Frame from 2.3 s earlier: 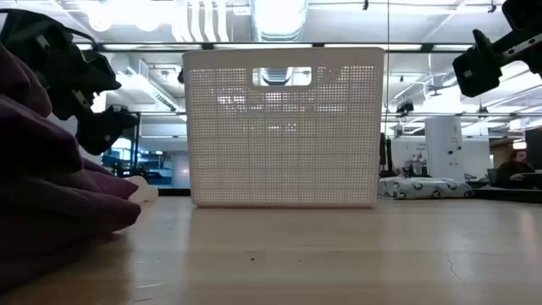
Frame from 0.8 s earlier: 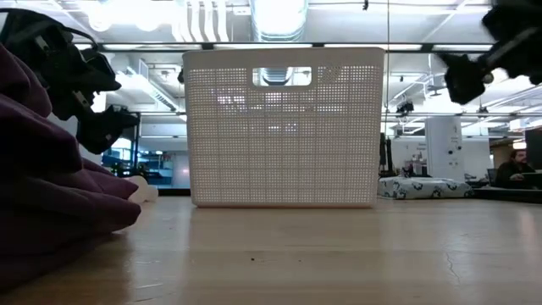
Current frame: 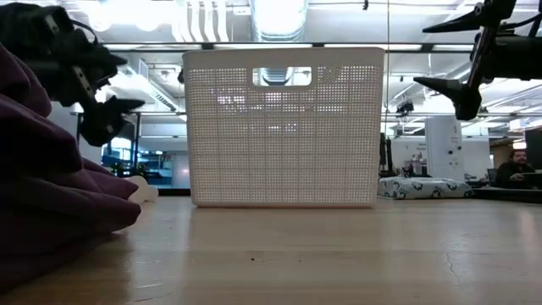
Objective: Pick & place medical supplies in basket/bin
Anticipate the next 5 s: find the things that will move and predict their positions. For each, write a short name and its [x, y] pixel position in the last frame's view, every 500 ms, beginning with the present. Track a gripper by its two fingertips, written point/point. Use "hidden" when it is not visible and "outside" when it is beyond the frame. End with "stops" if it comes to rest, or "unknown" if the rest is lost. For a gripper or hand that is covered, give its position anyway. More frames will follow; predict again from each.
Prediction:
orange pill bottle with white cap: [130, 190] [130, 190] [130, 190] [130, 190] [130, 190] [130, 190] [130, 190] [130, 190] [133, 190] [137, 190] [144, 189]
robot's left gripper: [139, 110]/[127, 73] [160, 80]/[157, 47] [159, 38]/[151, 4] [170, 46]/[177, 25] [140, 98]/[137, 93] [136, 125]/[130, 124] [126, 150]/[113, 145] [127, 171]/[107, 176] [151, 161]/[134, 164] [133, 189]/[118, 192] [141, 191]/[133, 194]
robot's right gripper: [419, 35]/[412, 79] [426, 24]/[417, 66] [426, 29]/[419, 70] [416, 49]/[414, 91] [410, 65]/[414, 108] [397, 57]/[414, 91] [380, 74]/[402, 91] [378, 75]/[400, 89] [385, 79]/[407, 92] stops

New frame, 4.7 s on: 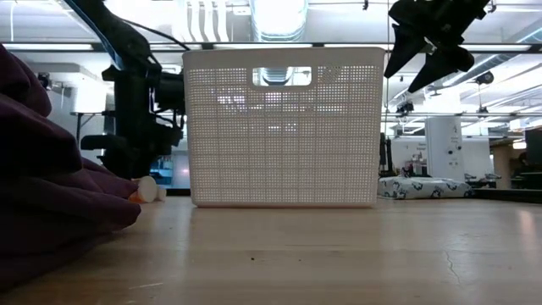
orange pill bottle with white cap: [139, 190] [147, 189] [168, 84] hidden hidden hidden hidden hidden hidden hidden hidden
robot's left gripper: [130, 193]/[118, 195] [144, 187]/[138, 189] [172, 81]/[178, 75] [243, 58]/[248, 51] [302, 108]/[309, 103] [306, 146]/[315, 143] [295, 107]/[305, 101] [175, 91]/[177, 86] [135, 156]/[130, 157] [144, 175]/[132, 175] [123, 193]/[109, 195]
robot's right gripper: [385, 79]/[408, 92] [390, 84]/[413, 95] [384, 83]/[407, 94] [371, 74]/[394, 87] [385, 41]/[407, 61] [392, 49]/[415, 67] [393, 50]/[415, 67] [394, 52]/[414, 69] [386, 64]/[406, 80] stops

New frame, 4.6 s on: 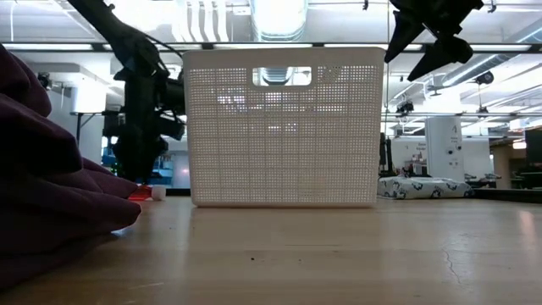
red bottle with white cap: [146, 193] [150, 187] [156, 161] [176, 69] [218, 28] hidden hidden hidden hidden hidden hidden
white mesh basket: [284, 127] [284, 127] [284, 127] [284, 127] [284, 127] [284, 127] [284, 127] [284, 127] [281, 126] [270, 125] [256, 124]
robot's left gripper: [141, 179]/[127, 179] [121, 195]/[109, 197] [140, 170]/[138, 170] [166, 66]/[171, 62] [236, 49]/[240, 41] [272, 110]/[275, 107] [269, 153]/[273, 151] [271, 96]/[276, 89] [238, 22]/[246, 1] [220, 17]/outside [226, 20]/outside
robot's right gripper: [385, 64]/[407, 80] [385, 64]/[407, 80] [384, 64]/[407, 80] [384, 64]/[407, 80] [384, 63]/[407, 79] [388, 63]/[410, 79] [401, 67]/[424, 81] [399, 92]/[417, 94] [368, 137]/[375, 134] [363, 153]/[369, 150] [371, 130]/[380, 129]

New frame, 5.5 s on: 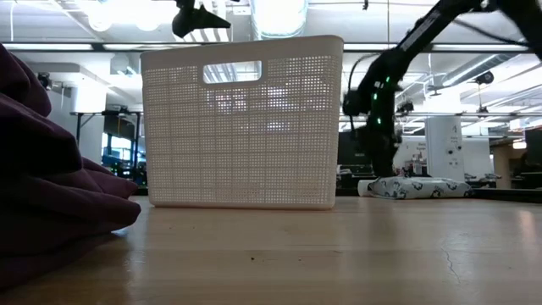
white gauze roll: [372, 188] [367, 188] [366, 188] [361, 188] [354, 188] [350, 188] [359, 163] [342, 43] hidden hidden hidden
robot's left gripper: [227, 20]/outside [226, 22]/outside [224, 25]/[233, 2] [223, 26]/[233, 4] [222, 28]/[232, 6] [222, 28]/[232, 6] [222, 28]/[231, 7] [218, 36]/[228, 17] [201, 20]/outside [201, 25]/[209, 8] [208, 28]/[216, 11]
robot's right gripper: [379, 178]/[385, 174] [367, 188]/[371, 184] [372, 195]/[375, 192] [365, 194]/[369, 192] [352, 189]/[356, 187] [354, 198]/[357, 195] [362, 171]/[366, 171] [320, 49]/[326, 58] [264, 68]/[272, 77] [274, 58]/[288, 66] [373, 97]/[393, 97]

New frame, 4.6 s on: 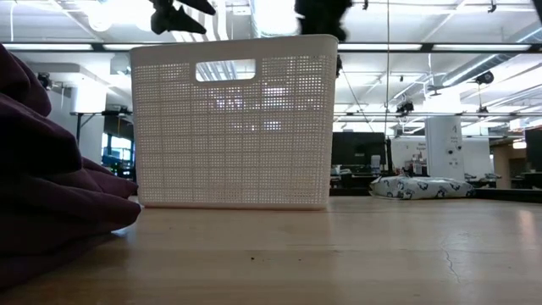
white packet with dark pattern: [423, 188] [423, 188] [423, 188] [423, 188] [423, 188] [421, 188] [418, 188] [442, 189] stops
robot's left gripper: [204, 27]/[212, 10] [210, 29]/[218, 12] [210, 29]/[218, 11] [211, 27]/[219, 10] [210, 30]/[219, 10] [210, 29]/[219, 10] [210, 29]/[218, 11] [214, 22]/[221, 4] outside [313, 10]/outside [273, 3]/outside
robot's right gripper: [300, 60]/[312, 64] [387, 112]/[411, 111] [411, 162]/[442, 162] [393, 162]/[419, 160] [401, 160]/[423, 159] [383, 159]/[395, 161] [387, 180]/[393, 181] [411, 144]/[419, 145] [450, 151]/[473, 154] [464, 149]/[494, 152] [431, 160]/[445, 162]

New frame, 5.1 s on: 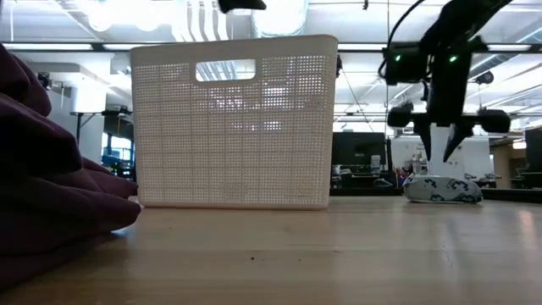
white packet with dark pattern: [442, 189] [442, 189] [454, 190] [495, 191] [535, 189] [535, 189] [535, 189] [535, 190] [534, 191] [531, 194] [525, 199]
robot's left gripper: [261, 1]/outside outside outside outside outside outside outside outside outside [450, 78]/[450, 77] [474, 129]/[475, 129]
robot's right gripper: [430, 160]/[442, 161] [429, 166]/[438, 166] [435, 199]/[445, 196] [478, 182]/[496, 179] [507, 188]/[529, 189] [540, 129]/outside outside outside outside outside outside

